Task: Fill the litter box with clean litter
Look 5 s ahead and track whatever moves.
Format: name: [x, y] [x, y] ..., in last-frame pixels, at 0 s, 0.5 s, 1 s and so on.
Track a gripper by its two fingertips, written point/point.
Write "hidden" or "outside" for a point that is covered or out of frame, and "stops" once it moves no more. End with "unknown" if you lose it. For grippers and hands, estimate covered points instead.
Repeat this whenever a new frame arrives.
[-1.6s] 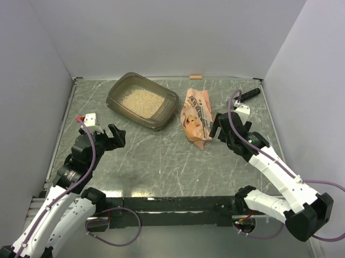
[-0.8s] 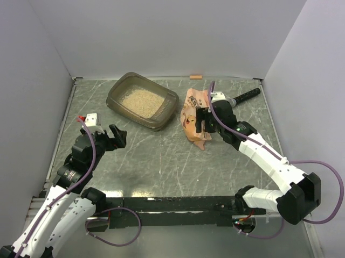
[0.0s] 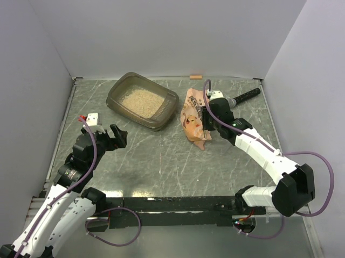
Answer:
orange cat litter bag: [196, 118] [197, 117] [197, 117] [197, 117] [197, 117] [197, 117] [197, 117] [197, 117] [198, 119] [201, 142] [177, 158]
flat gold bag clip: [205, 124] [212, 123] [218, 126] [217, 152] [217, 163] stops
robot's left gripper: [107, 133]/[126, 132] [107, 133]/[126, 132] [108, 133]/[127, 132] [108, 133]/[126, 132] [108, 133]/[126, 132] [108, 133]/[127, 132] [110, 134]/[128, 133] [111, 134]/[129, 133] [111, 134]/[129, 133] [108, 133]/[127, 132] [96, 131]/[115, 129]
robot's right gripper: [203, 123]/[210, 122] [209, 121]/[210, 121] [221, 128]/[222, 128] [219, 156]/[221, 156] [212, 162]/[221, 164] [213, 133]/[225, 135] [200, 116]/[213, 113] [196, 115]/[208, 112] [201, 116]/[201, 116] [197, 137]/[197, 137] [179, 155]/[179, 155]

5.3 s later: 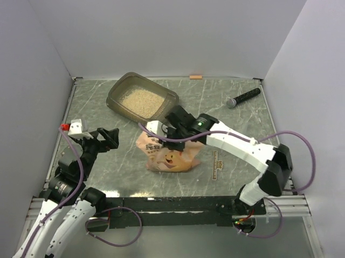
orange cat litter bag: [169, 152] [161, 149] [155, 148] stops
robot's left gripper: [98, 131]/[117, 129] [103, 133]/[122, 131] [115, 119]/[134, 123] [135, 110]/[148, 125] [140, 124]/[147, 139] [138, 126]/[144, 139] [141, 131]/[141, 131] [141, 116]/[141, 116] [121, 111]/[134, 117] [113, 122]/[115, 121] [136, 130]/[136, 129]
robot's right gripper: [169, 149]/[169, 149] [152, 146]/[152, 137] [166, 138]/[175, 117] [187, 165]/[197, 147] [189, 178]/[197, 161] [188, 181]/[195, 164] [189, 182]/[196, 165] [186, 179]/[195, 164] [170, 135]/[185, 125] [172, 144]/[186, 135] [176, 146]/[190, 136]

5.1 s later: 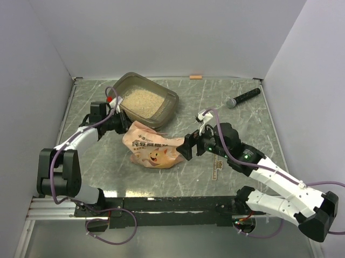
orange cat litter bag: [154, 147] [154, 148] [154, 148] [154, 148] [155, 149] [156, 148] [159, 149] [161, 152] [162, 155] stops
robot's left gripper: [139, 129]/[139, 129] [146, 129]/[146, 129] [146, 132]/[146, 132] [146, 134]/[146, 134] [146, 134]/[146, 134] [146, 133]/[146, 133] [141, 111]/[145, 116] [141, 134]/[147, 144] [142, 136]/[148, 147] [155, 144]/[157, 150] [146, 151]/[146, 151]
robot's right gripper: [177, 148]/[190, 138] [173, 141]/[186, 129] [169, 140]/[179, 125] [160, 143]/[167, 126] [154, 138]/[159, 123] [157, 133]/[157, 133] [159, 133]/[159, 133] [156, 141]/[156, 141] [158, 148]/[158, 148] [161, 148]/[161, 148] [162, 146]/[164, 136]

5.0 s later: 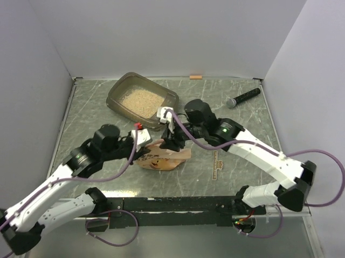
orange cat litter bag: [162, 155] [159, 157] [159, 157] [159, 157] [159, 156] [159, 155] [156, 154] [154, 153] stops
clear plastic scoop: hidden hidden hidden [239, 133] [239, 133] [239, 133] hidden hidden hidden hidden [234, 127]
robot's left gripper: [150, 150]/[150, 150] [141, 150]/[141, 150] [140, 151]/[141, 151] [141, 151]/[141, 151] [142, 149]/[142, 150] [143, 147]/[143, 147] [144, 143]/[144, 143] [139, 144]/[139, 144] [141, 144]/[141, 144] [140, 146]/[140, 146] [138, 140]/[142, 146]
robot's right gripper: [160, 147]/[161, 139] [175, 140]/[175, 140] [163, 148]/[163, 148] [159, 151]/[159, 151] [156, 155]/[156, 155] [158, 162]/[159, 155] [159, 156]/[165, 140] [174, 136]/[188, 122] [214, 136]/[233, 138] [223, 143]/[239, 150] [225, 147]/[228, 149]

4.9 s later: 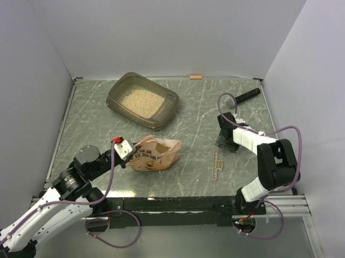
clear plastic scoop: [236, 130] [232, 121] [213, 101] [161, 143] [156, 153] [153, 162] [155, 160] [157, 159] [157, 155] [156, 144] [147, 139]
robot's left gripper: [139, 144]/[141, 146] [134, 131]/[140, 140] [132, 122]/[139, 134] [133, 130]/[140, 145] [133, 138]/[138, 153] [139, 142]/[142, 154] [142, 145]/[144, 157] [144, 147]/[145, 156] [145, 150]/[145, 150] [139, 138]/[139, 138] [124, 135]/[125, 135]
robot's right gripper: [222, 147]/[232, 151] [225, 145]/[229, 147] [206, 127]/[210, 126] [184, 165]/[185, 161] [182, 176]/[182, 172] [180, 181]/[179, 177] [179, 178]/[179, 173] [181, 177]/[182, 172] [181, 175]/[181, 169] [182, 163]/[190, 144] [171, 149]/[182, 130]

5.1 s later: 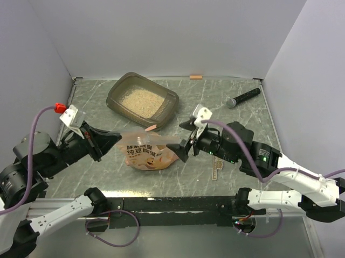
clear plastic scoop: [146, 138] [159, 132] [157, 130] [159, 132] [159, 131] [159, 130] [159, 130] [159, 130] [158, 130] [158, 130] [162, 127]
robot's left gripper: [121, 135]/[122, 135] [143, 128]/[143, 128] [144, 125]/[144, 125] [140, 124]/[140, 125] [140, 125]/[140, 125] [140, 124]/[140, 124] [140, 124]/[140, 124] [140, 124]/[140, 124] [140, 125]/[140, 125] [139, 125]/[140, 125] [134, 121]/[138, 126]
robot's right gripper: [167, 143]/[179, 125] [165, 115]/[173, 102] [181, 116]/[188, 107] [184, 133]/[188, 122] [182, 142]/[183, 129] [177, 145]/[178, 131] [175, 144]/[176, 132] [175, 142]/[175, 132] [174, 140]/[175, 133] [174, 137]/[174, 134] [178, 134]/[179, 130]

